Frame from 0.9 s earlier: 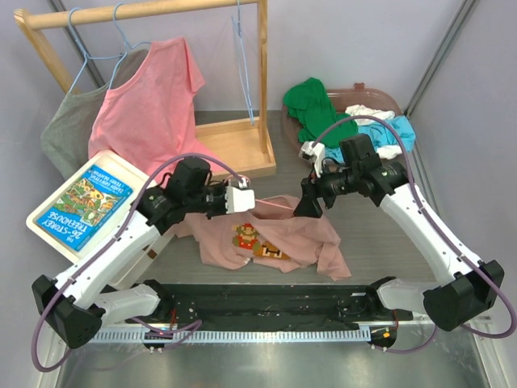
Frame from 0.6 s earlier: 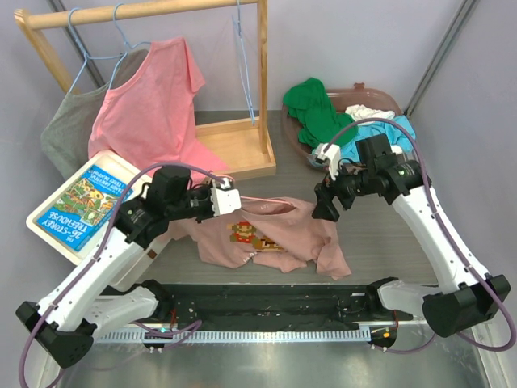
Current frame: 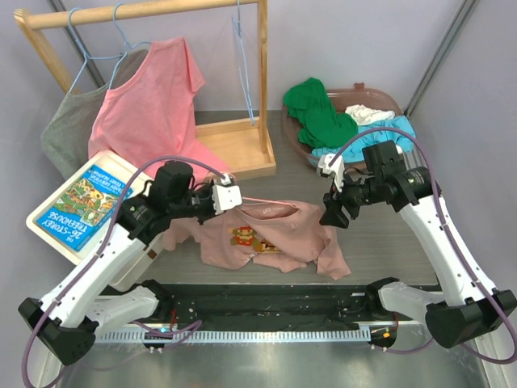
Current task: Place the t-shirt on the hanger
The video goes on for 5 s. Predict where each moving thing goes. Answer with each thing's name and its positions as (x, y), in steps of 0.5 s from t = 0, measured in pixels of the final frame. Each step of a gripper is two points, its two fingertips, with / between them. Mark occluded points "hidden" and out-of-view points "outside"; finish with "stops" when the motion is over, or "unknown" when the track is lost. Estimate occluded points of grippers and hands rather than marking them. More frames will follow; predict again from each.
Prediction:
dusty pink printed t-shirt: (260, 234) (263, 236) (265, 235) (268, 231) (273, 227) (271, 231) (266, 239) (261, 233) (252, 206) (236, 154) (217, 128)
pink wire hanger: (241, 202) (249, 204) (259, 203) (265, 197) (268, 187) (261, 193) (258, 209) (249, 197) (230, 154) (216, 79) (200, 50)
robot's left gripper: (231, 204)/(231, 205) (238, 203)/(238, 204) (249, 207)/(249, 208) (226, 197)/(229, 209) (216, 176)/(226, 210) (254, 186)/(255, 195) (252, 202)/(252, 202) (248, 183)/(252, 219) (166, 146)/(198, 169) (150, 146)/(186, 165) (148, 152)/(185, 171)
robot's right gripper: (320, 222)/(326, 205) (309, 220)/(310, 209) (289, 213)/(289, 211) (301, 200)/(301, 199) (305, 199)/(305, 198) (295, 203)/(295, 202) (285, 234)/(287, 221) (279, 229)/(279, 228) (257, 177)/(258, 177) (232, 87)/(233, 87) (197, 73)/(198, 73)

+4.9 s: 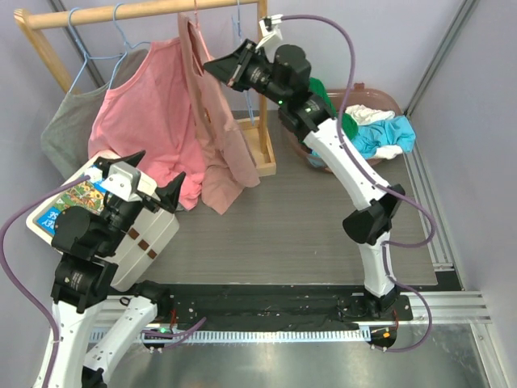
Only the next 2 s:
dusty pink printed t-shirt: (217, 125) (216, 134) (215, 141) stops
pink wire hanger: (202, 50) (194, 50) (186, 58) stops
robot's left gripper: (148, 150)/(185, 169) (147, 154)/(184, 172) (144, 163)/(180, 175) (157, 175)/(189, 189) (137, 184)/(172, 194)
robot's right gripper: (204, 67)/(205, 68) (188, 68)/(189, 68) (172, 85)/(193, 87) (267, 105)/(299, 84) (353, 195)/(386, 174)

